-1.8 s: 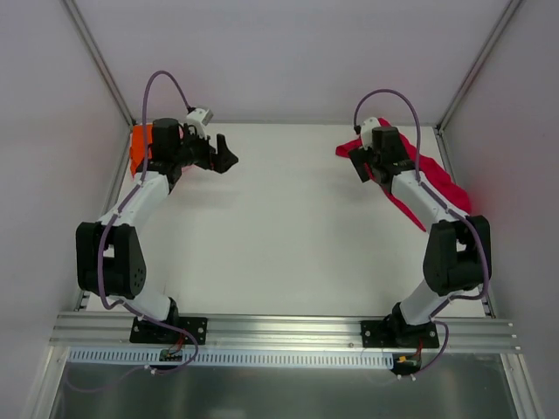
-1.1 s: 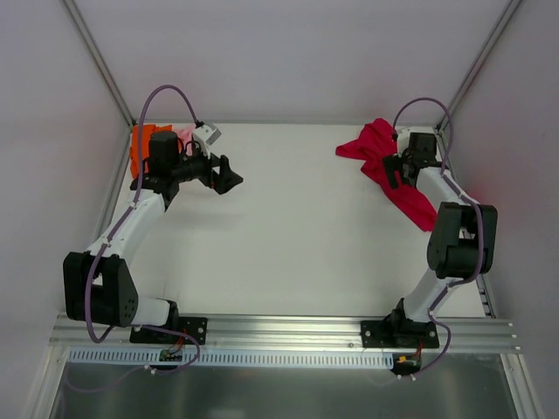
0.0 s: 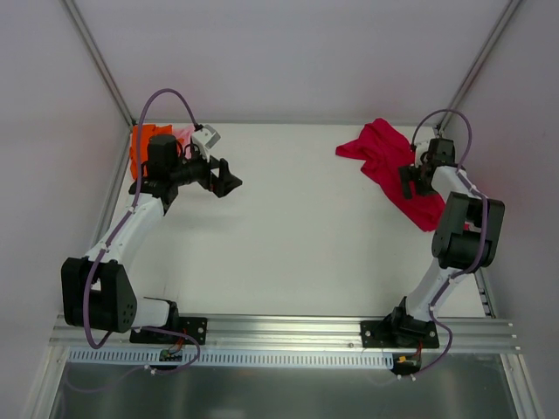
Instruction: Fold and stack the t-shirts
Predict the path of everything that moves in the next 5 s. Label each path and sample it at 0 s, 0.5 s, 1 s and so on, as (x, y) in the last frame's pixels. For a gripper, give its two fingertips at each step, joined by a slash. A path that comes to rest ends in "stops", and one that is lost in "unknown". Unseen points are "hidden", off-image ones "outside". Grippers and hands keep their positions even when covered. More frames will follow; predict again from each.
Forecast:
red t-shirt: (406, 175) (406, 175) (405, 181) (401, 200) (386, 219) (367, 236) (348, 253) (344, 256) stops
robot's left gripper: (223, 164)/(242, 180) (223, 166)/(242, 183) (225, 168)/(244, 185) (235, 173)/(252, 190) (238, 177)/(255, 194) (238, 177)/(255, 194) (240, 178)/(257, 195) (242, 179)/(258, 196) (251, 189)/(262, 208) (261, 231)/(264, 251) (273, 258)/(273, 276)
robot's right gripper: (409, 197)/(437, 191) (404, 209)/(429, 202) (405, 216)/(405, 216) (374, 215)/(374, 215) (343, 233)/(343, 233) (318, 257)/(318, 257) (289, 282)/(289, 282) (293, 254)/(292, 220) (344, 206)/(359, 181) (344, 202)/(360, 179) (343, 202)/(358, 179)

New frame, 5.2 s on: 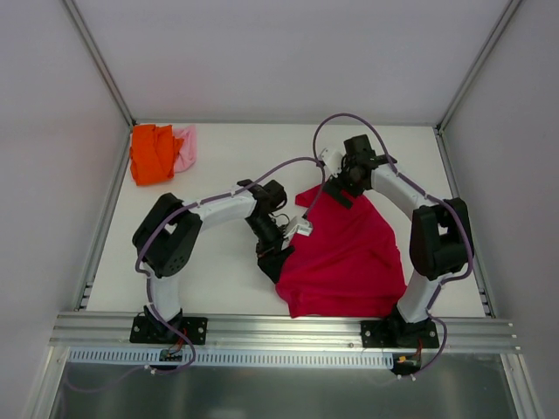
red t-shirt: (343, 257) (344, 257) (344, 257) (344, 257) (344, 257) (344, 257) (340, 252) (329, 241) (321, 235) (314, 234) (308, 235)
robot's left gripper: (278, 265)/(279, 282) (290, 270)/(293, 286) (288, 282)/(290, 290) (287, 286)/(287, 287) (287, 286)/(287, 287) (285, 288)/(285, 288) (285, 287)/(285, 288) (272, 252)/(272, 252) (253, 217)/(254, 217) (247, 200)/(247, 200) (243, 198)/(244, 199)
robot's right gripper: (343, 203)/(358, 181) (344, 201)/(360, 178) (350, 188)/(360, 175) (346, 197)/(360, 179) (346, 190)/(363, 169) (333, 192)/(347, 174) (331, 199)/(333, 197) (354, 188)/(354, 188) (383, 182)/(383, 182) (394, 194)/(395, 193) (391, 224)/(404, 213)

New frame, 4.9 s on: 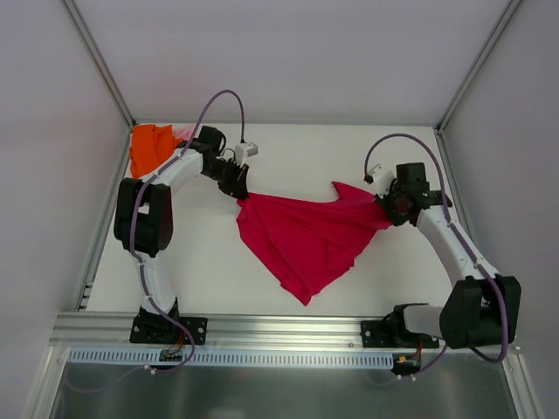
red t-shirt: (308, 235) (302, 235) stops
robot's left gripper: (246, 198)/(246, 199) (229, 209)/(230, 210) (236, 222)/(237, 222) (236, 221)/(237, 221) (235, 222)/(236, 223) (235, 225)/(236, 225) (238, 225)/(238, 226) (241, 227)/(242, 227) (243, 229)/(243, 230) (243, 231)/(244, 232) (245, 234)/(246, 235)
robot's right gripper: (394, 217)/(396, 215) (392, 193)/(418, 175) (358, 201)/(376, 186) (352, 218)/(365, 203) (355, 224)/(369, 207) (348, 199)/(364, 182) (328, 190)/(344, 173) (316, 181)/(331, 164) (308, 202)/(320, 187) (313, 197)/(327, 181) (317, 184)/(333, 166)

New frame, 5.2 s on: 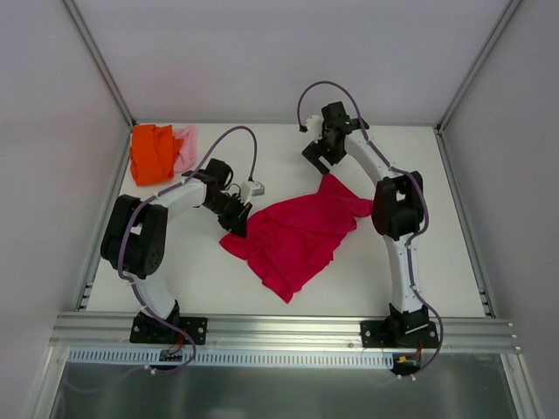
red t-shirt: (299, 235) (299, 235) (299, 235) (299, 235) (299, 235) (301, 228) (303, 214) (300, 199) (303, 189) (315, 199) (306, 189)
robot's left gripper: (246, 235)/(246, 236) (246, 237)/(246, 237) (246, 237)/(246, 237) (246, 237)/(246, 238) (246, 237)/(246, 238) (242, 230)/(242, 230) (237, 205)/(238, 205) (231, 173)/(232, 173) (224, 148)/(224, 149) (218, 185)/(219, 186) (220, 166)/(221, 166)
robot's right gripper: (323, 173)/(340, 155) (325, 180)/(341, 162) (322, 191)/(337, 174) (323, 185)/(334, 172) (331, 183)/(331, 183) (349, 158)/(349, 158) (370, 136)/(370, 136) (389, 118)/(389, 118) (422, 132)/(422, 132) (429, 174)/(429, 174) (403, 152)/(403, 152)

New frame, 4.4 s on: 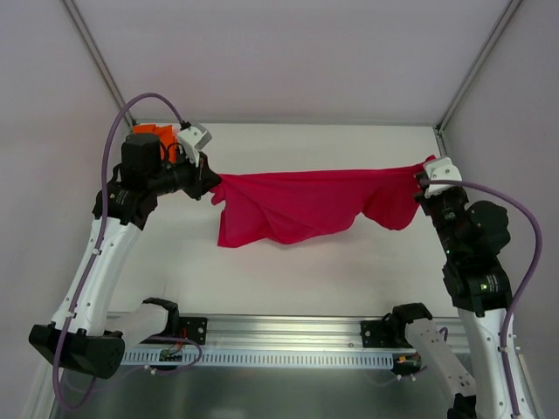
red t-shirt: (316, 201) (307, 190) (299, 180) (306, 180) (316, 181) (324, 200) (337, 222) (396, 241) (456, 256) (425, 241) (394, 263)
robot's left gripper: (219, 177)/(220, 177) (219, 173)/(220, 174) (224, 129)/(225, 129) (217, 125)/(217, 126) (199, 136)/(200, 136) (179, 157)/(180, 158) (167, 167)/(168, 168) (121, 173)/(122, 174) (163, 161)/(164, 161) (205, 177)/(205, 178) (219, 187)/(219, 187)
robot's right gripper: (430, 169)/(431, 169) (407, 160)/(407, 160) (402, 132)/(402, 132) (431, 137)/(431, 137) (456, 157)/(456, 157) (492, 176)/(492, 176) (502, 174)/(502, 174) (545, 200)/(545, 200) (484, 169)/(484, 169) (399, 159)/(399, 159) (347, 223)/(353, 207)

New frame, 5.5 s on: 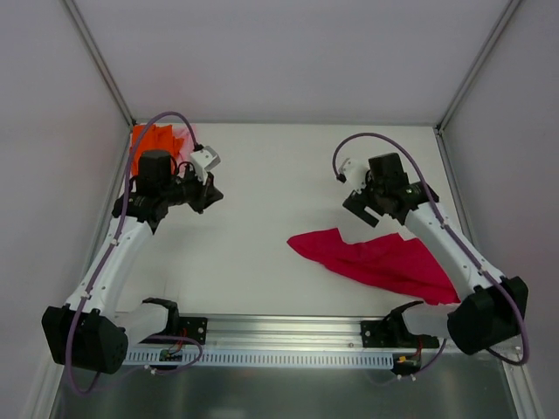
red t-shirt: (390, 264) (390, 264) (390, 264) (390, 264) (389, 264) (384, 261) (345, 237) (321, 216) (307, 208) stops
robot's left gripper: (223, 195)/(223, 195) (229, 200)/(238, 212) (226, 194)/(242, 217) (232, 196)/(247, 218) (231, 196)/(247, 219) (230, 197)/(246, 220) (228, 203)/(244, 226) (223, 199)/(241, 225) (222, 201)/(240, 226) (227, 213)/(244, 231) (230, 209)/(247, 226)
robot's right gripper: (369, 213)/(388, 187) (403, 211)/(428, 194) (416, 243)/(440, 225) (394, 253)/(410, 237) (381, 252)/(394, 237) (381, 236)/(381, 236) (334, 194)/(334, 194) (296, 168)/(296, 168) (284, 159)/(296, 127) (342, 174)/(361, 149) (352, 171)/(375, 148)

